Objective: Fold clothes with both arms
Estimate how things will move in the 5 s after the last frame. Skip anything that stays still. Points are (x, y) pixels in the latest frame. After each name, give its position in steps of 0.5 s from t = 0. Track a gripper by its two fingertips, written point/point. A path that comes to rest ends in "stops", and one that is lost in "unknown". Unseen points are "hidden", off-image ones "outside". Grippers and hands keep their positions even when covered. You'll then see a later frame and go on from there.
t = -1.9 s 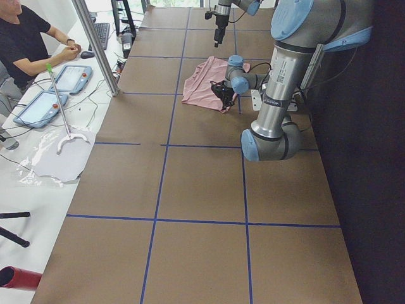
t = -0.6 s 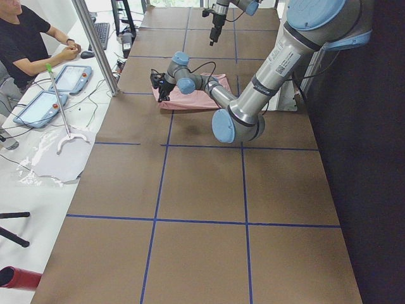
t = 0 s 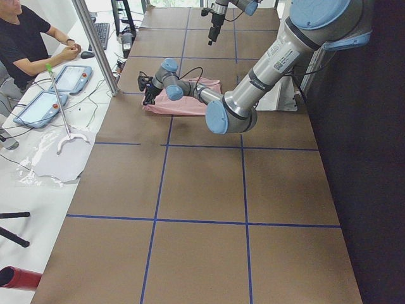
robot's left gripper: (145, 105)/(145, 104) (147, 107)/(145, 98) (178, 105)/(173, 93) (217, 110)/(208, 100) (230, 114)/(221, 105) (230, 115)/(222, 107) (230, 116)/(221, 108) (225, 112)/(224, 112) (224, 108)/(224, 108) stops
robot's right gripper: (210, 46)/(214, 43) (209, 46)/(213, 43) (206, 47)/(211, 44) (206, 48)/(210, 45) (205, 48)/(210, 45) (205, 48)/(209, 45) (204, 48)/(209, 45) (204, 48)/(209, 45) (205, 49)/(209, 46) (203, 65)/(210, 61) (208, 78)/(215, 72)

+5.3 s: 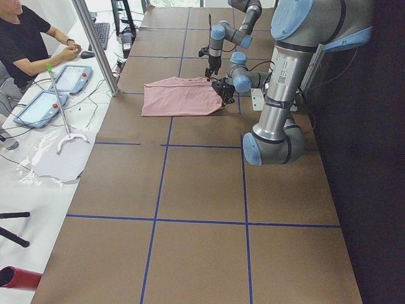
pink shirt: (182, 98) (182, 97) (183, 97) (183, 97) (185, 96) (187, 95) (189, 95) (191, 96) (187, 97) (183, 97) (178, 98)
robot's left gripper: (223, 106)/(223, 106) (222, 106)/(222, 106) (222, 106)/(222, 106) (222, 106)/(221, 106) (221, 106)/(221, 106) (223, 103)/(223, 103) (235, 99)/(234, 98) (228, 95)/(228, 95) (209, 98)/(209, 98) (201, 100)/(201, 100) (166, 105)/(166, 104)
robot's right gripper: (209, 82)/(216, 76) (211, 85)/(218, 78) (212, 85)/(218, 80) (214, 84)/(216, 83) (214, 83)/(214, 83) (215, 79)/(216, 79) (223, 76)/(223, 75) (219, 73)/(219, 73) (204, 73)/(204, 73) (197, 74)/(197, 74) (167, 78)/(168, 77)

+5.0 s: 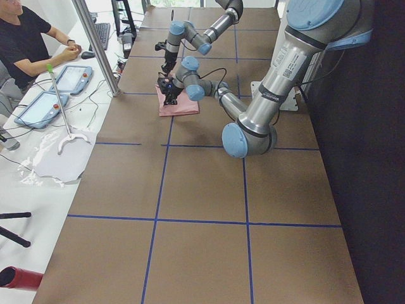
robot's left gripper: (166, 105)/(166, 104) (152, 111)/(149, 100) (150, 112)/(148, 99) (139, 127)/(143, 112) (142, 145)/(151, 130) (156, 170)/(168, 153) (168, 197)/(177, 177) (182, 220)/(188, 199) (184, 226)/(190, 204) stops
robot's right gripper: (167, 78)/(168, 77) (150, 73)/(156, 70) (143, 55)/(151, 50) (155, 26)/(157, 19) (177, 5)/outside outside (200, 1)/outside (202, 3)/outside (202, 5)/(202, 1) (201, 6)/(201, 1) (198, 8)/(199, 3)

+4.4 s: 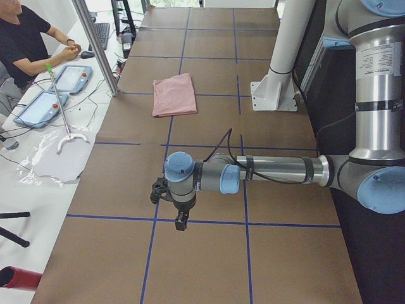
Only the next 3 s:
robot's left gripper: (184, 226)/(190, 205) (184, 226)/(190, 204) (185, 225)/(189, 203) (186, 220)/(188, 198) (186, 218)/(187, 196) (184, 217)/(185, 195) (182, 219)/(185, 196)

